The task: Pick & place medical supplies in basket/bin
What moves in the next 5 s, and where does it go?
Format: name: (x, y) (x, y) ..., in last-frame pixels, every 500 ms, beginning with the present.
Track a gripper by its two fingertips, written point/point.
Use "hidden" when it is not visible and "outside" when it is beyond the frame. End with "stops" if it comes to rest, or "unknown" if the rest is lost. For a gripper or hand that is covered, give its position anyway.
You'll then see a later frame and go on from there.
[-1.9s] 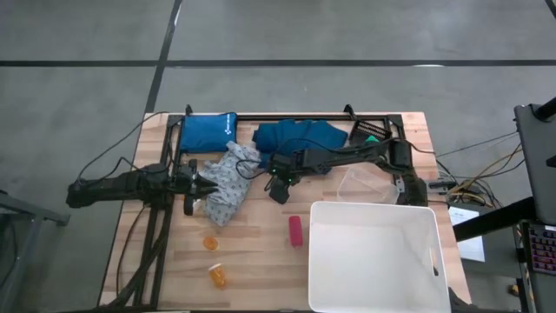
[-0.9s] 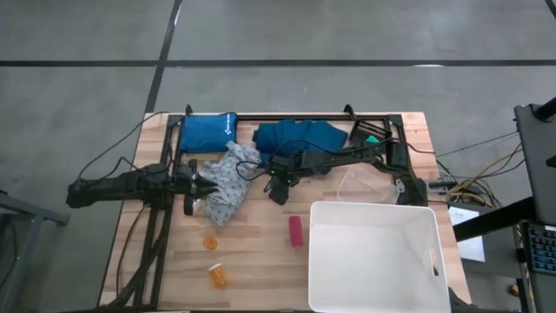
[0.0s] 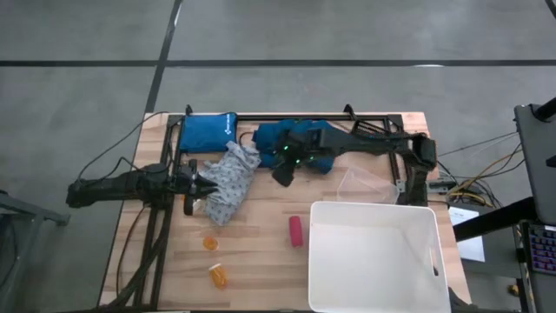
robot's right gripper: (279, 168)/(284, 161) (305, 148)/(310, 140) (331, 138)/(337, 130) (353, 133)/(361, 128) (359, 128)/(368, 125) (358, 127)/(367, 124) (351, 125)/(360, 122) (352, 127)/(360, 123) (354, 127)/(363, 125) (358, 133)/(366, 129) (371, 132)/(377, 123)

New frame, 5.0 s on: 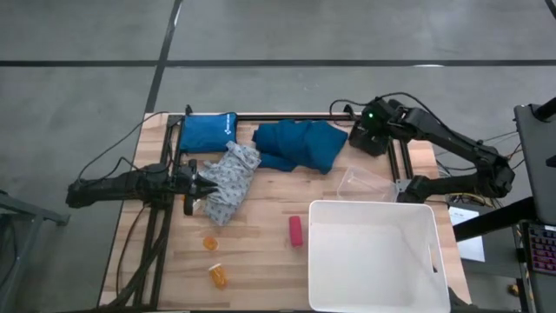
robot's right gripper: (371, 132)/(377, 123) (380, 145)/(386, 136) (376, 147)/(383, 139) (377, 138)/(385, 131) (371, 130)/(380, 125) (363, 129)/(372, 125) (359, 134)/(368, 131) (358, 135)/(367, 132) (356, 135)/(367, 131) (358, 129)/(369, 125) (355, 125)/(366, 121)

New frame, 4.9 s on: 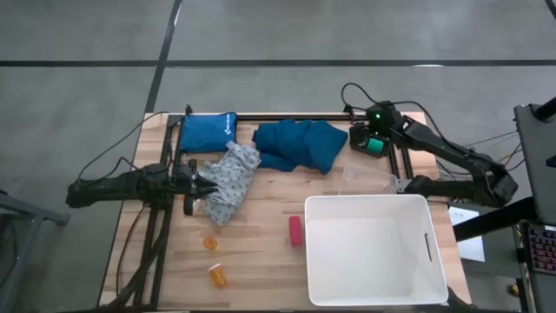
robot's left gripper: (218, 186)/(218, 190) (218, 186)/(218, 190) (218, 186)/(218, 190) (218, 186)/(218, 190) (218, 186)/(218, 190) (218, 186)/(218, 190) (218, 186)/(218, 190) (218, 186)/(218, 190) (214, 187)/(213, 191) (230, 188)/(229, 192) (242, 202)/(240, 206)
robot's right gripper: (357, 125)/(368, 121) (345, 134)/(354, 129) (344, 137)/(350, 129) (366, 146)/(368, 134) (368, 156)/(369, 144) stops

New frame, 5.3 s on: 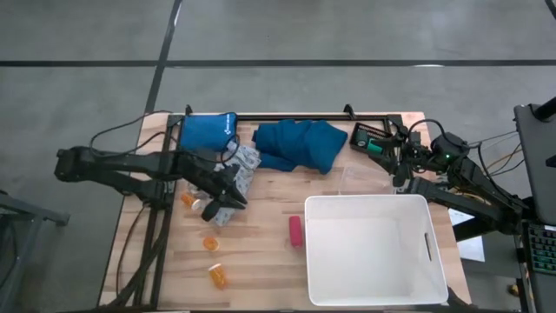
pink bottle: (295, 230) (295, 230) (295, 230) (295, 230) (295, 230) (295, 230) (295, 230) (294, 230) (286, 230) (277, 216) (275, 210)
robot's left gripper: (247, 205)/(245, 209) (264, 205)/(261, 209) (293, 196)/(289, 205) (293, 201)/(283, 216) (286, 215)/(275, 226) (293, 216)/(283, 227) (301, 219)/(292, 230) (299, 225)/(291, 235) (289, 222)/(282, 233) (273, 207)/(268, 219) (274, 200)/(268, 212)

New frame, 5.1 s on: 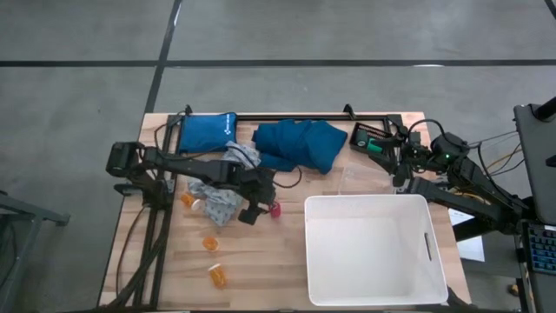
pink bottle: (275, 210) (275, 209) (274, 210) (274, 210) (274, 206) (279, 190) (283, 174) (291, 156) (307, 137) (320, 120) (322, 117)
robot's left gripper: (274, 199)/(269, 211) (278, 197)/(273, 211) (277, 200)/(271, 216) (278, 201)/(272, 216) (278, 202)/(272, 215) (277, 205)/(274, 212) (282, 185)/(280, 192) (288, 145)/(289, 153) (303, 115)/(304, 121) (314, 109)/(314, 115) (314, 109)/(314, 115)

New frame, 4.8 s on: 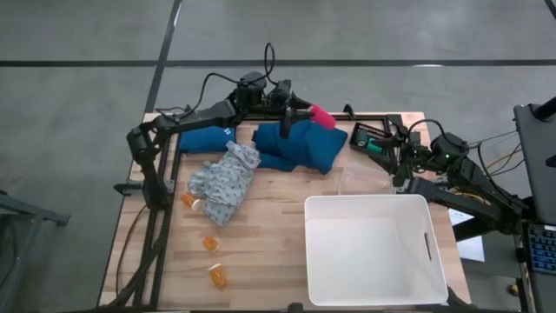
robot's right gripper: (369, 156)/(370, 144) (369, 156)/(370, 144) (369, 152)/(370, 141) (352, 130)/(358, 117) (337, 127)/(343, 115) (331, 125)/(338, 113) (323, 127)/(329, 115) stops

